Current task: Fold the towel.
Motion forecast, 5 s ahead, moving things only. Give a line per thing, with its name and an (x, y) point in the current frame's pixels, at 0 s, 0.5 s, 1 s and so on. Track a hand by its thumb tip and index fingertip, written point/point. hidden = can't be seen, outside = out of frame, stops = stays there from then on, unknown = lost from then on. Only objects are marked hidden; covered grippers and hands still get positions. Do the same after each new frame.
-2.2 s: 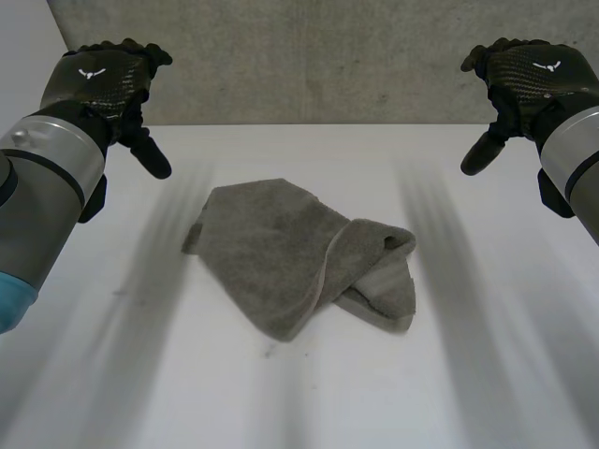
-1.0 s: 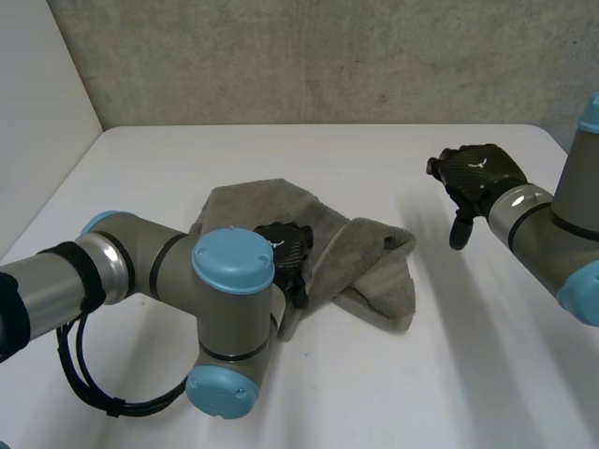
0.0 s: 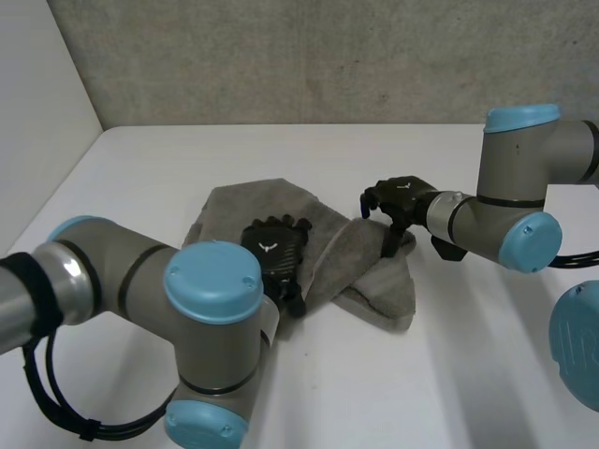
gray towel: (298, 255) (303, 256) (314, 212) (316, 98) (295, 215) (292, 269) (291, 278) (291, 282) (291, 283) (293, 284) (296, 285)
left robot hand: (298, 312)/(307, 227) (310, 316)/(315, 249) (283, 225)/(289, 187) (245, 45)/(255, 9) (224, 242)/(250, 198) (224, 342)/(254, 291) (222, 362)/(256, 308) (226, 368)/(262, 305) stops
right robot hand: (387, 254)/(365, 214) (394, 248)/(375, 222) (417, 182)/(390, 156) (436, 30)/(426, 3) (396, 245)/(358, 192) (403, 280)/(356, 213) (400, 276)/(363, 240) (406, 268)/(379, 242) (410, 279)/(379, 237) (402, 294)/(371, 261) (414, 294)/(384, 265)

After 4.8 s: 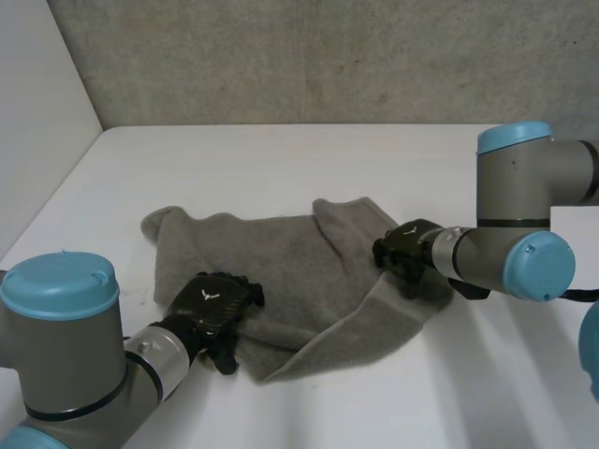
gray towel: (295, 285) (297, 285) (301, 264) (340, 242) (334, 274) (331, 284) (328, 294) (328, 299) (309, 297) (312, 297) (324, 195)
left robot hand: (227, 369)/(259, 303) (227, 369)/(259, 303) (235, 358)/(262, 295) (199, 277)/(217, 240) (198, 241)/(219, 200) (226, 266)/(243, 203) (255, 292)/(268, 206) (270, 295)/(271, 217) (186, 268)/(184, 208) (187, 276)/(198, 239) (182, 114)/(195, 75)
right robot hand: (410, 291)/(380, 263) (421, 298)/(391, 268) (473, 257)/(454, 224) (529, 189)/(500, 150) (517, 162)/(495, 117) (499, 202)/(480, 162) (481, 242)/(465, 206) (473, 255)/(456, 221) (473, 256)/(455, 221) (474, 254)/(456, 218) (477, 93)/(462, 49)

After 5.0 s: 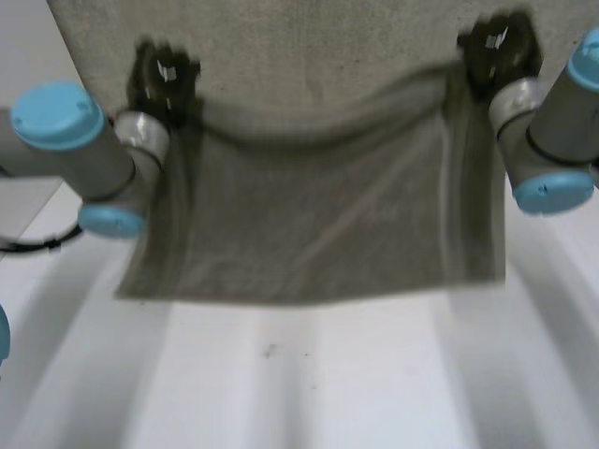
gray towel: (324, 195) (307, 144) (328, 212) (335, 257) (324, 183) (309, 80) (316, 225) (319, 227) (318, 229) (315, 261) (322, 267)
left robot hand: (182, 114)/(195, 75) (177, 156)/(191, 123) (172, 276)/(199, 241) (129, 283)/(162, 247) (121, 190)/(147, 154) (123, 72)/(137, 37) (154, 287)/(178, 249) (162, 282)/(183, 222) (143, 286)/(164, 240) (88, 320)/(124, 264) (128, 275)/(163, 233)
right robot hand: (477, 93)/(462, 49) (450, 147)/(435, 108) (475, 259)/(452, 224) (557, 277)/(510, 240) (538, 209)/(503, 168) (495, 119)/(480, 74) (475, 279)/(450, 242) (488, 285)/(461, 242) (489, 287)/(461, 244) (529, 342)/(478, 299) (517, 287)/(474, 250)

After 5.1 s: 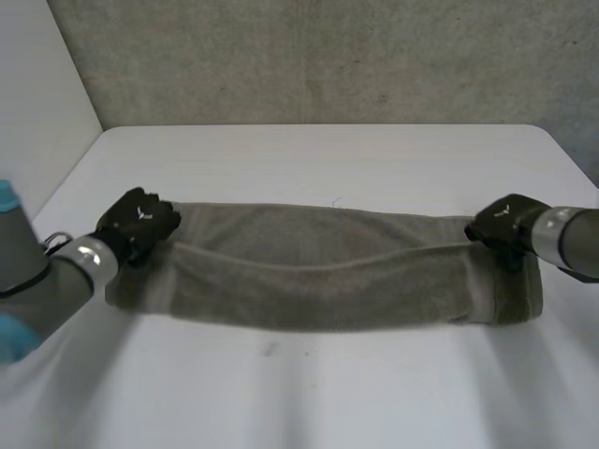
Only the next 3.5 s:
gray towel: (324, 266) (324, 251) (326, 250) (326, 250) (338, 250) (346, 249) (329, 252) (323, 257)
left robot hand: (141, 261)/(175, 224) (164, 214)/(189, 174) (171, 218)/(202, 160) (158, 220)/(176, 138) (170, 243)/(176, 147) (172, 198)/(174, 88) (167, 135)/(163, 12) (174, 152)/(175, 36)
right robot hand: (511, 268)/(472, 234) (486, 237)/(460, 202) (488, 233)/(461, 176) (509, 242)/(488, 170) (531, 277)/(509, 217) (456, 245)/(432, 207) (305, 229)/(273, 186) (305, 267)/(268, 205)

